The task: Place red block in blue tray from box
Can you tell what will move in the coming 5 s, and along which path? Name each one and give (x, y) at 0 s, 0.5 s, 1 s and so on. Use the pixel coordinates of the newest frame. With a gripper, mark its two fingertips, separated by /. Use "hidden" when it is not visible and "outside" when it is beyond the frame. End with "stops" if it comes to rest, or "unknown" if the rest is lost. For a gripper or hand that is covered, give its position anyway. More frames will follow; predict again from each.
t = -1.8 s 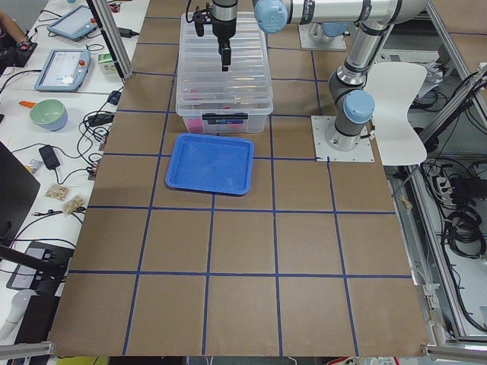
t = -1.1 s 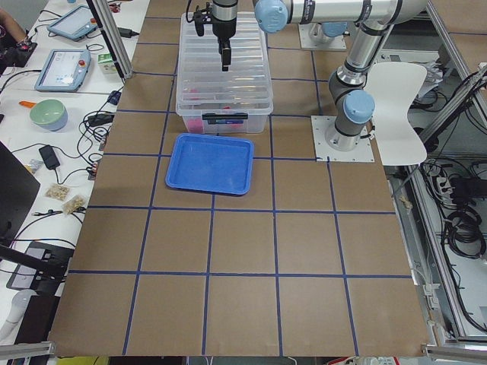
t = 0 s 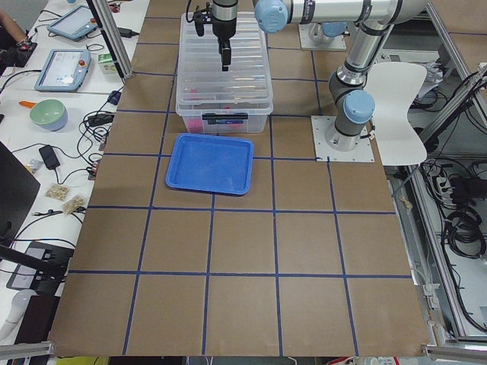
clear plastic box lid: (224, 62) (224, 62) (224, 62) (224, 62) (224, 60) (224, 55) (224, 51) (224, 44) (224, 40) (224, 37) (224, 33)
robot's left gripper: (225, 70)/(222, 54) (225, 70)/(222, 54) (225, 70)/(222, 54) (225, 71)/(222, 54) (226, 71)/(223, 55) (227, 71)/(224, 55) (227, 71)/(224, 55) (225, 72)/(222, 55) (225, 72)/(222, 56) (225, 74)/(222, 58) (222, 86)/(219, 69)
robot's right gripper: (227, 3)/outside (223, 8)/outside (226, 15)/(227, 6) (225, 19)/(226, 10) (224, 19)/(225, 10) (224, 17)/(224, 8) (224, 13)/(225, 3) (224, 9)/outside (226, 4)/outside stops

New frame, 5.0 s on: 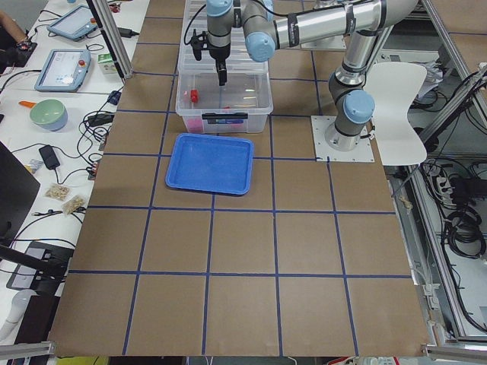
red block: (227, 110) (227, 110) (227, 110) (227, 110) hidden hidden hidden hidden hidden (205, 97) (207, 115)
robot's left gripper: (222, 85)/(219, 68) (225, 101)/(221, 84) (229, 107)/(224, 91) (230, 111)/(225, 96) (231, 117)/(226, 101) (231, 119)/(227, 104) (231, 118)/(227, 106) (229, 115)/(227, 109) (218, 108)/(217, 102) (211, 99)/(210, 92) (211, 118)/(211, 110)
robot's right gripper: (227, 0)/outside outside outside outside outside outside outside outside outside outside outside

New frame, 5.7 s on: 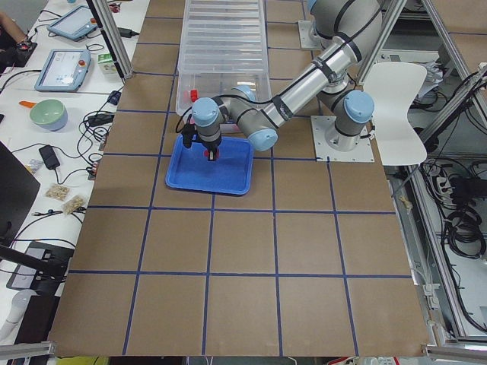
clear plastic box lid: (224, 33) (224, 33) (224, 33) (224, 33) (224, 34) (224, 38) (224, 42) (224, 46) (224, 53) (224, 59) (224, 62)
robot's left gripper: (215, 157)/(215, 149) (215, 162)/(216, 155) (209, 152)/(210, 131) (213, 95)/(213, 75) (221, 71)/(220, 53) (228, 68)/(227, 50) (233, 69)/(232, 52) (236, 70)/(234, 53) stops
robot's right gripper: outside outside outside outside outside outside (232, 2)/outside (230, 8)/(231, 0) (230, 13)/(231, 5) stops

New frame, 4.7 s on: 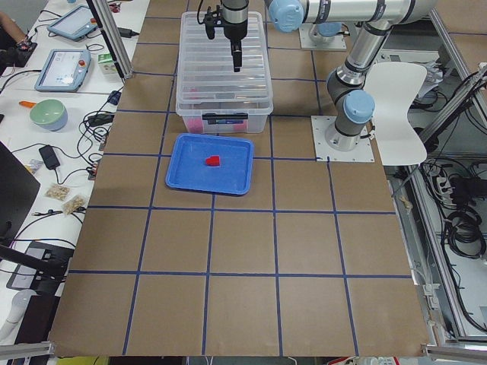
robot's right gripper: (229, 17)/(231, 8) (227, 12)/(229, 4) outside outside outside outside stops

